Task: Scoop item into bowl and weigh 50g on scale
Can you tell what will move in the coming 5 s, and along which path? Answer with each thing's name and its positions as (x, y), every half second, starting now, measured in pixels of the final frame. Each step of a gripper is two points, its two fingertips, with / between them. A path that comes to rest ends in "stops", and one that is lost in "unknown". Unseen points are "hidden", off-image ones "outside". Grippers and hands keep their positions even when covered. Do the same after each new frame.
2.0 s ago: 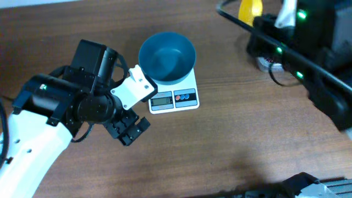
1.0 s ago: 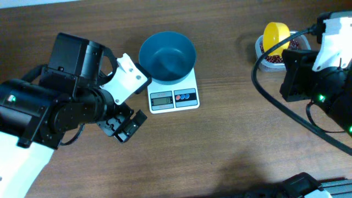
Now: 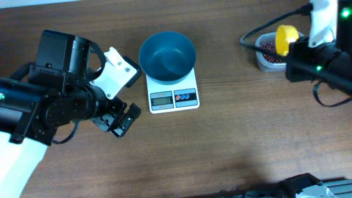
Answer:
yellow measuring scoop: (289, 41) (290, 42) (299, 45) (297, 45) (294, 49) (287, 51) (282, 53) (279, 53) (283, 52) (286, 52) (291, 50)
robot's right gripper: (292, 49)/(292, 49) (293, 43)/(293, 43) (302, 42)/(302, 42) (294, 39)/(294, 39) (292, 45)/(292, 44) (285, 50)/(285, 50) (287, 51)/(287, 51) (283, 59)/(283, 60) (281, 60)/(281, 60) (292, 59)/(292, 59) (299, 57)/(299, 57)

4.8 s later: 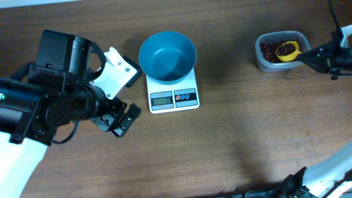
yellow measuring scoop: (288, 51) (295, 49) (297, 50) (297, 51) (299, 45) (275, 34) (218, 30) (198, 35) (179, 40) (177, 29) (178, 33)
robot's right gripper: (298, 57)/(298, 57) (306, 58)/(306, 58) (308, 56)/(308, 57) (307, 59)/(307, 59) (309, 56)/(309, 56) (304, 38)/(304, 38) (231, 40)/(231, 40) (201, 46)/(201, 46) (193, 48)/(193, 48) (193, 38)/(193, 38) (192, 40)/(192, 40)

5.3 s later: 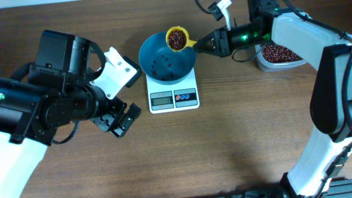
yellow measuring scoop: (179, 39) (179, 37) (179, 38) (180, 39) (179, 42) (178, 43) (179, 43) (179, 47) (178, 49) (183, 47) (181, 48)
robot's right gripper: (193, 48)/(193, 48) (192, 46)/(192, 46) (192, 45)/(192, 45) (193, 46)/(193, 46) (188, 51)/(188, 51) (190, 48)/(190, 47) (192, 55)/(193, 55) (192, 54)/(192, 53) (189, 56)/(189, 56) (193, 54)/(194, 54) (191, 56)/(191, 56)

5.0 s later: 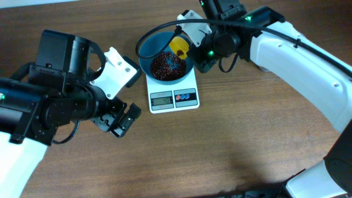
yellow measuring scoop: (181, 48) (183, 44) (191, 28) (248, 25) (270, 35) (275, 44) (274, 49) (273, 51) (282, 52) (268, 35) (209, 16)
robot's right gripper: (191, 56)/(191, 56) (193, 55)/(193, 55) (194, 44)/(194, 43) (270, 41)/(270, 41) (291, 34)/(291, 33) (279, 48)/(279, 48) (281, 52)/(281, 52) (271, 59)/(271, 59) (287, 60)/(288, 60) (290, 45)/(290, 45) (199, 12)/(199, 12)

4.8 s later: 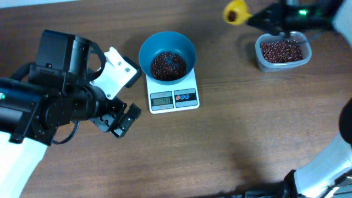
yellow measuring scoop: (238, 13) (167, 21) (173, 30) (177, 32) (182, 30) (179, 34) (178, 35) (272, 16) (288, 43) (281, 52) (278, 50)
robot's right gripper: (245, 21)/(245, 21) (178, 30)/(179, 30) (182, 40)/(182, 40) (186, 43)/(186, 43) (190, 42)/(190, 42) (190, 46)/(190, 46) (189, 46)/(189, 46) (268, 25)/(268, 25) (293, 50)/(294, 50) (272, 59)/(272, 59) (284, 51)/(284, 51)

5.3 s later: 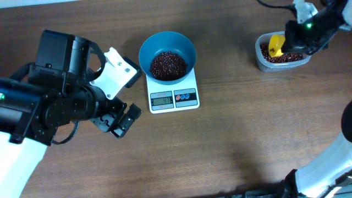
yellow measuring scoop: (278, 46) (230, 35) (182, 24) (247, 21) (288, 41) (282, 43) (282, 37) (208, 21) (188, 23) (179, 27) (171, 34)
robot's right gripper: (283, 50)/(283, 50) (263, 36)/(263, 36) (195, 31)/(195, 31) (277, 23)/(277, 23) (299, 48)/(300, 48) (274, 60)/(274, 59) (290, 46)/(290, 46) (218, 29)/(218, 29) (189, 40)/(189, 40) (190, 36)/(190, 36) (183, 43)/(183, 43)

